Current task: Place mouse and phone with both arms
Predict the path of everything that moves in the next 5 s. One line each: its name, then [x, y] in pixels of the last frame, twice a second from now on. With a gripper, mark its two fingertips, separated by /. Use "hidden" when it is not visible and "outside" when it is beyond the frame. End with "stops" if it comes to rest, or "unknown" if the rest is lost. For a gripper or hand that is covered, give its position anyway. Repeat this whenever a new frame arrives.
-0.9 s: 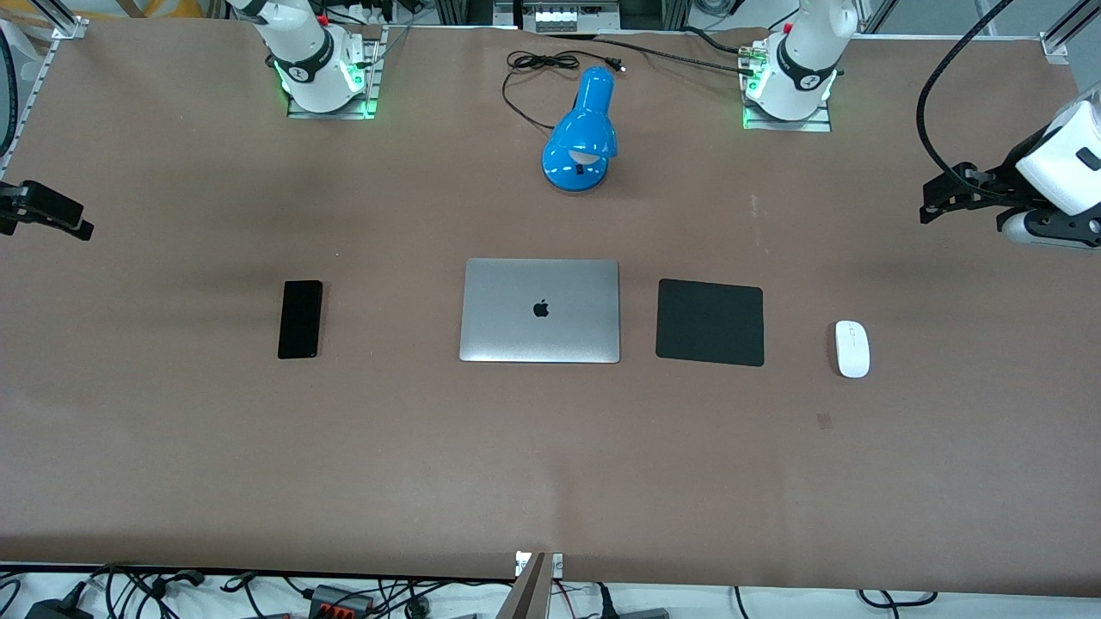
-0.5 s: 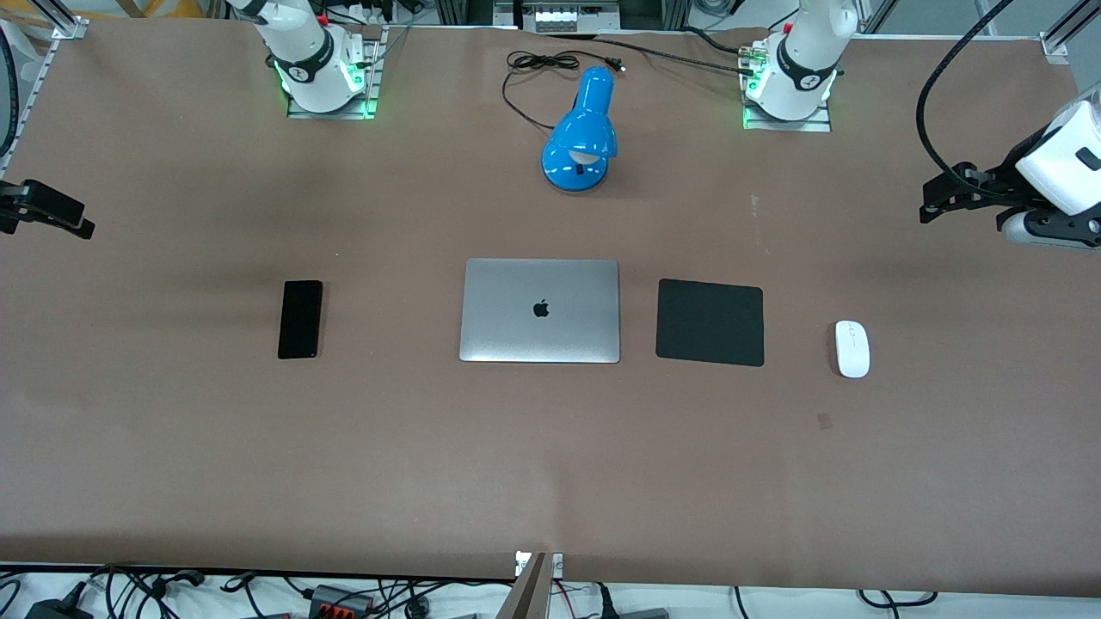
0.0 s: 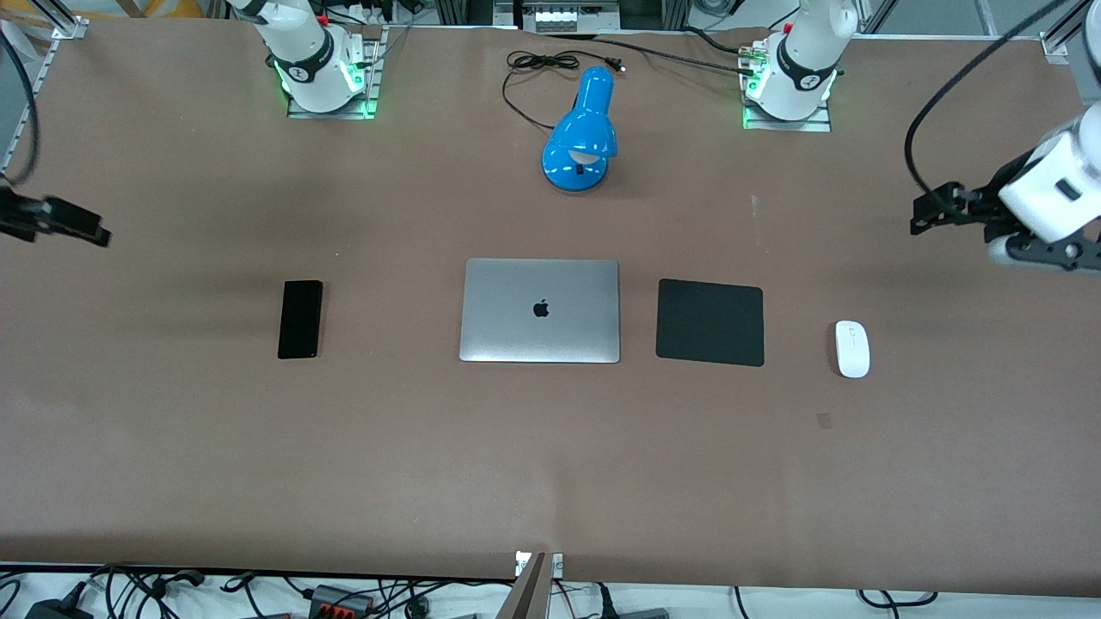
black smartphone: [301, 320] [301, 320] [301, 320] [301, 320] [301, 320] [301, 320] [301, 320] [301, 320] [299, 320] [315, 326] [372, 335]
white computer mouse: [852, 349] [852, 349] [852, 349] [852, 349] [855, 354] [858, 358] [797, 340] [725, 327] stops
robot's left gripper: [913, 230]/[981, 237] [868, 293]/[923, 299] [843, 356]/[890, 359] [829, 353]/[873, 357] [826, 347]/[866, 351] [839, 354]/[868, 357] [823, 345]/[854, 351] [709, 327]/[740, 330] [704, 329]/[733, 332] [698, 327]/[739, 330] [701, 333]/[745, 336]
robot's right gripper: [39, 236]/[105, 240] [169, 316]/[222, 317] [242, 335]/[288, 341] [263, 333]/[308, 336] [271, 332]/[316, 330] [277, 329]/[321, 327] [276, 328]/[319, 326] [275, 325]/[317, 324] [279, 325]/[314, 324] [292, 332]/[327, 331] [359, 339]/[393, 341]

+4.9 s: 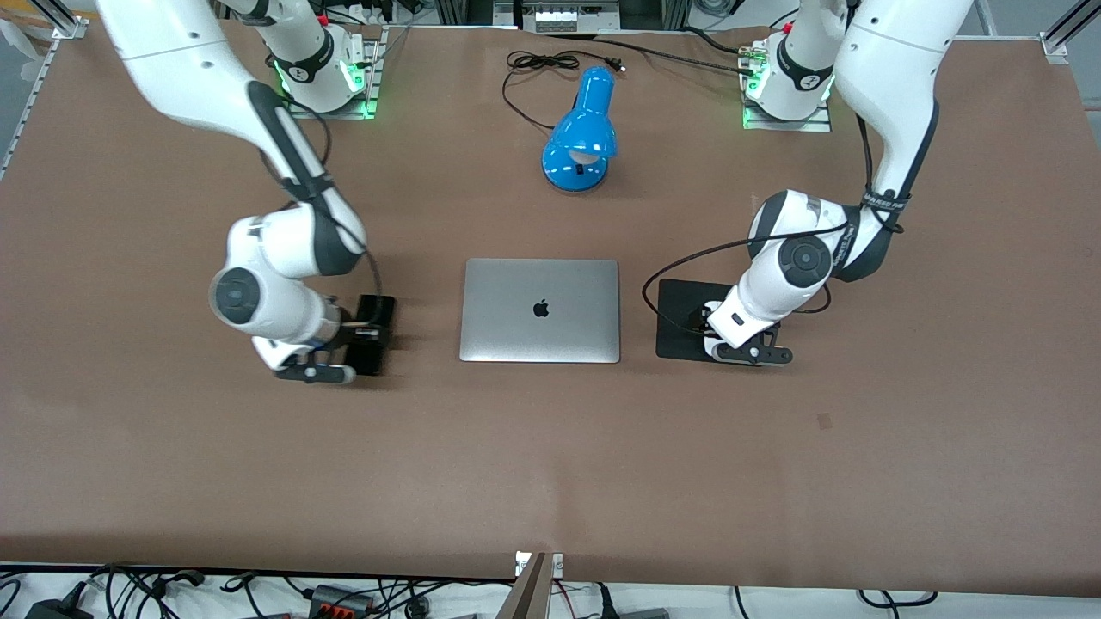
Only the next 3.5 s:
black smartphone: [370, 335] [383, 334] [397, 333] stops
robot's left gripper: [699, 331]/[743, 334] [723, 335]/[772, 338] [780, 298]/[841, 300] [877, 244]/[947, 247] [926, 217]/[997, 224] [912, 215]/[982, 223] [915, 205]/[983, 211] [919, 201]/[988, 213]
robot's right gripper: [347, 339]/[381, 341] [388, 335]/[421, 337] [385, 337]/[419, 336] [356, 361]/[403, 361] [192, 321]/[244, 331] [42, 268]/[103, 275] [14, 204]/[78, 214] [6, 202]/[78, 210]

